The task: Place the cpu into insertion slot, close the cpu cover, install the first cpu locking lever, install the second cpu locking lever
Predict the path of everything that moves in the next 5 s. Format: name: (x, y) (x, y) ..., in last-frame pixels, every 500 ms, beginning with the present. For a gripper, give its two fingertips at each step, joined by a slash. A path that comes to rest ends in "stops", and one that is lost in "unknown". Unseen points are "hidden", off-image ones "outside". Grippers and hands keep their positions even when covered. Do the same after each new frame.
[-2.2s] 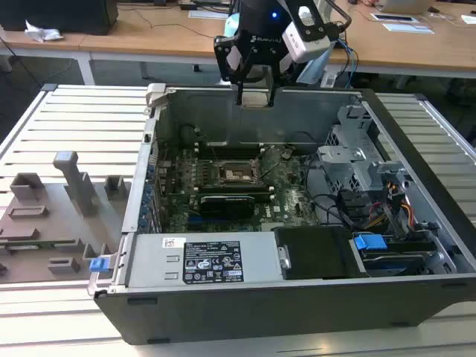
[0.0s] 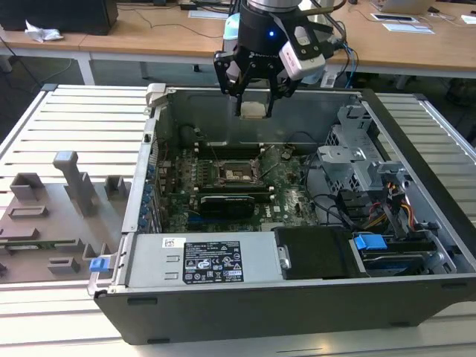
silver cpu chip: (253, 110) (253, 112) (253, 113) (252, 115) (252, 116) (252, 118) (252, 120) (252, 121) stops
gripper: (266, 116)/(240, 114) (265, 117)/(240, 116) (265, 118)/(240, 117) (265, 119)/(239, 118) (265, 121)/(239, 120) (265, 123)/(239, 122) (264, 124)/(239, 123) (264, 125)/(239, 124) (264, 126)/(239, 125) stops

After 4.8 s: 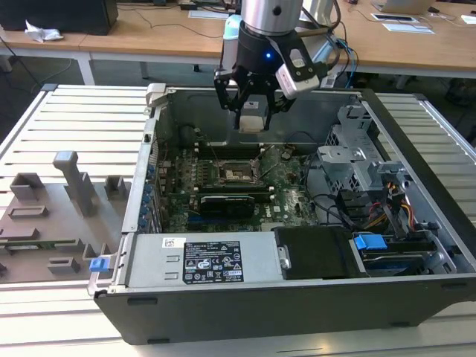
silver cpu chip: (251, 124) (251, 125) (251, 126) (251, 127) (251, 128) (251, 130) (251, 131) (250, 133) (250, 135) (250, 137) (250, 139)
gripper: (264, 128)/(239, 127) (264, 129)/(239, 129) (263, 130)/(239, 129) (263, 131)/(238, 130) (263, 132)/(238, 132) (263, 134)/(238, 133) (263, 135)/(238, 134) (262, 137)/(238, 136) (262, 138)/(238, 137) (262, 140)/(238, 139) (262, 142)/(238, 141)

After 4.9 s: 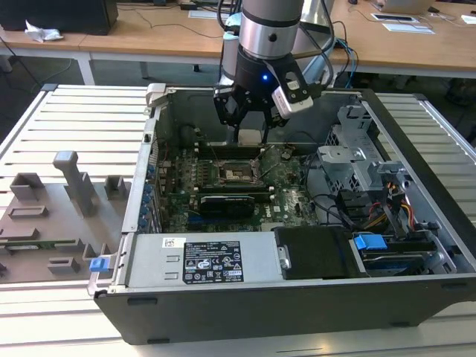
silver cpu chip: (250, 138) (249, 141) (248, 143) (246, 146) stops
gripper: (262, 142)/(238, 141) (262, 145)/(238, 144) (260, 147)/(236, 146) (258, 149)/(234, 148) (256, 149)/(233, 149) (256, 149)/(233, 149) (256, 150)/(233, 148) stops

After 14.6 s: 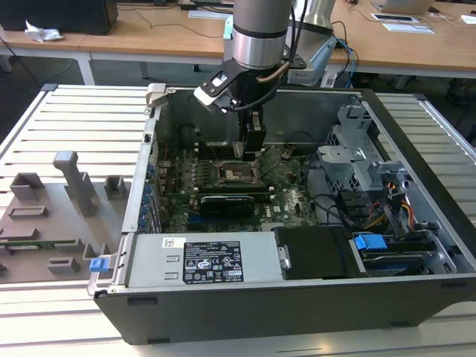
silver cpu chip: (245, 150) (243, 151) (242, 152) (241, 154) (240, 156) (240, 158) (240, 160) (240, 162) (240, 163) (240, 166) (240, 167)
gripper: (248, 161)/(245, 145) (246, 161)/(243, 146) (245, 164)/(242, 148) (244, 166)/(241, 150) (244, 168)/(241, 152) (243, 169)/(240, 153) (243, 171)/(240, 155) (243, 173)/(240, 157) (243, 175)/(240, 159) stops

